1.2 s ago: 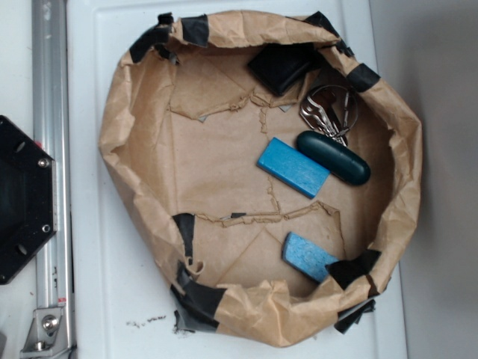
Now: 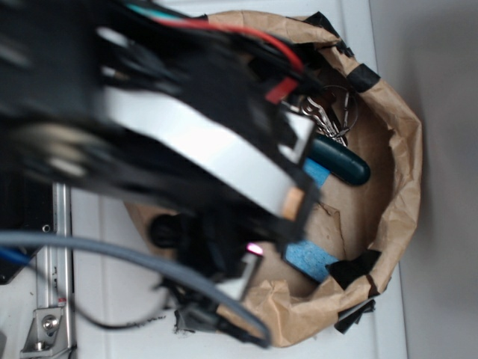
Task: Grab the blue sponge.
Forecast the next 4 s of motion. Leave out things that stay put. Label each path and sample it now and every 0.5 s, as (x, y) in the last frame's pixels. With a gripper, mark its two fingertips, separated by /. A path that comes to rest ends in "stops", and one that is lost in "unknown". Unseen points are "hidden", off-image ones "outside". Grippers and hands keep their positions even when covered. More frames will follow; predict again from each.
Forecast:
black robot gripper: (305, 130)/(238, 288) (288, 170)/(251, 254) (291, 192)/(254, 263) (299, 210)/(261, 276) (310, 219)/(274, 281) (321, 228)/(287, 286) (320, 244)/(300, 274) (272, 234)/(249, 274) (243, 228)/(218, 273)

